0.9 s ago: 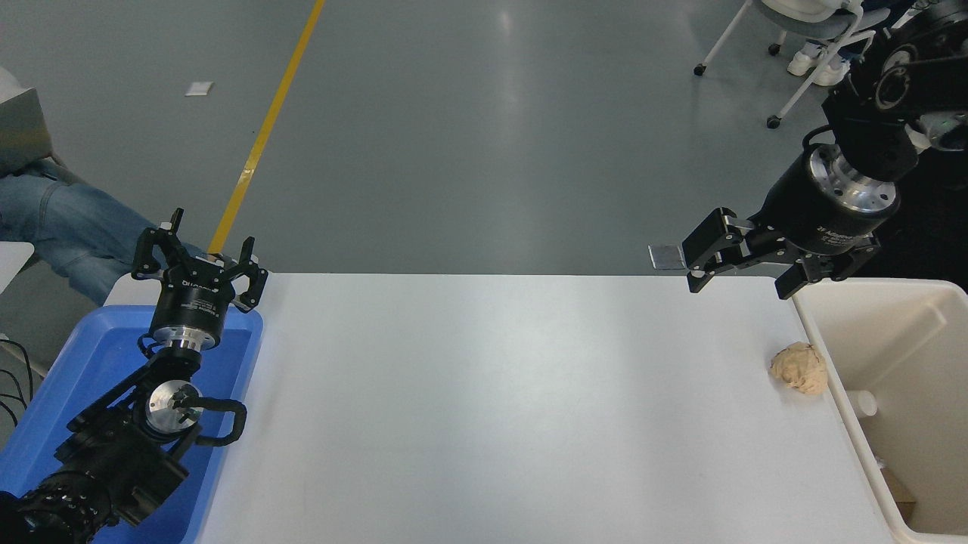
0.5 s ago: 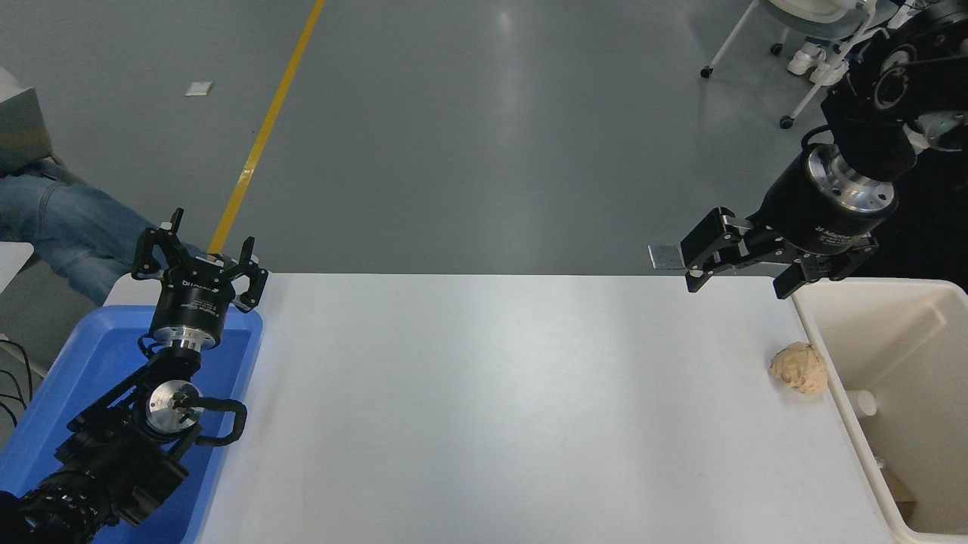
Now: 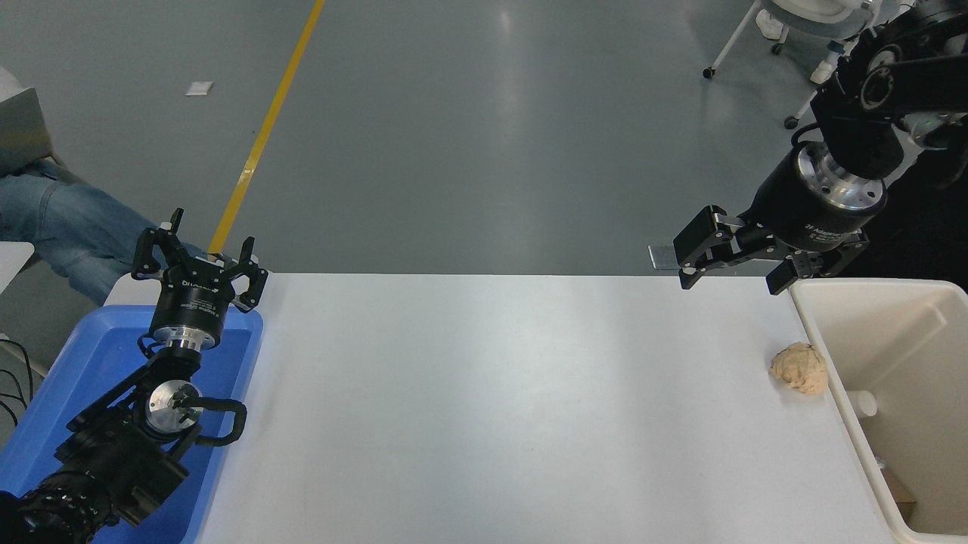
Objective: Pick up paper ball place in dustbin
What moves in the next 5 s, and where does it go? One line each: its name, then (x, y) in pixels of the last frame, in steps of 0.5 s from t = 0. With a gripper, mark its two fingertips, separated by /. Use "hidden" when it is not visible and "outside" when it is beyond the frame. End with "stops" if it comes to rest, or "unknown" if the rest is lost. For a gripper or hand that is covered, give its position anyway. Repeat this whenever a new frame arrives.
crumpled brown paper ball: (799, 370) (799, 370) (799, 370) (799, 370) (799, 370) (799, 370) (799, 371) (801, 356) (817, 313) (856, 206) (924, 138)
robot's right gripper: (691, 281)/(772, 287) (706, 270)/(785, 277) (724, 271)/(800, 284) (775, 280)/(844, 295) (808, 302)/(874, 321) (800, 336)/(860, 363) (795, 351)/(840, 379) (801, 369)/(801, 369) (826, 316)/(826, 316) (876, 190)/(876, 190) (930, 122)/(930, 122)

